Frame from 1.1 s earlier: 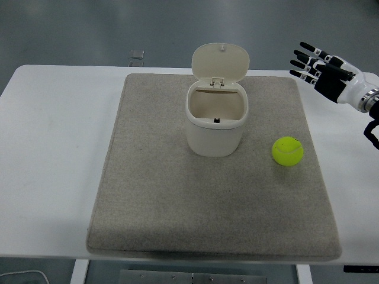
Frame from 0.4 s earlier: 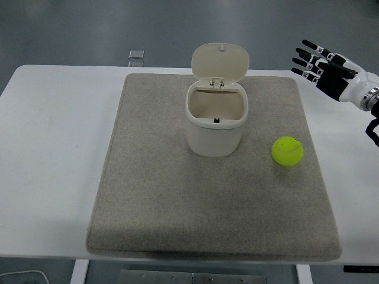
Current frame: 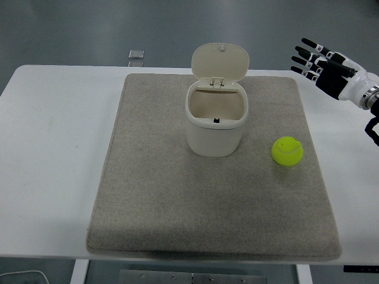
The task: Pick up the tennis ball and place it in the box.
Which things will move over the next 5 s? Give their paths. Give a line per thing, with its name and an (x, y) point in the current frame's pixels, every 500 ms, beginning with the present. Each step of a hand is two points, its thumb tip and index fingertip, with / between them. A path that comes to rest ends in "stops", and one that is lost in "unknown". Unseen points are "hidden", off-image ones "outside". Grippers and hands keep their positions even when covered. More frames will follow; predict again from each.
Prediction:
yellow tennis ball: (287, 151) (287, 151) (287, 151) (287, 151) (287, 151) (287, 151) (287, 151) (287, 151) (286, 150) (280, 135) (271, 108)
black and white robot hand: (318, 63)/(302, 40) (320, 63)/(307, 41) (304, 59)/(300, 36) (306, 94)/(297, 58) (301, 139)/(284, 99) (297, 164)/(276, 125) (294, 167)/(274, 130) (292, 168)/(273, 134) (288, 167)/(270, 138) (282, 153)/(262, 123) (273, 128)/(251, 95)

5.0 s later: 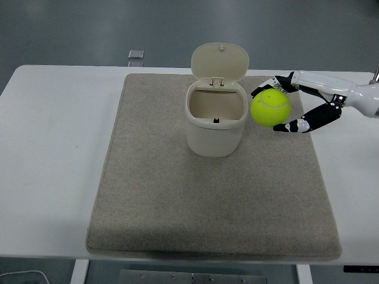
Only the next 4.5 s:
yellow tennis ball: (271, 108) (227, 105) (229, 95) (231, 93) (231, 93) (229, 98) (225, 113) (225, 119) stops
black and white robot hand: (273, 128)/(251, 95) (230, 125)/(208, 91) (230, 114)/(211, 81) (232, 111)/(215, 79) (231, 112)/(215, 80) (231, 114)/(214, 80) (237, 116)/(217, 76) (259, 112)/(241, 70) (283, 87)/(277, 51) (304, 71)/(291, 42)

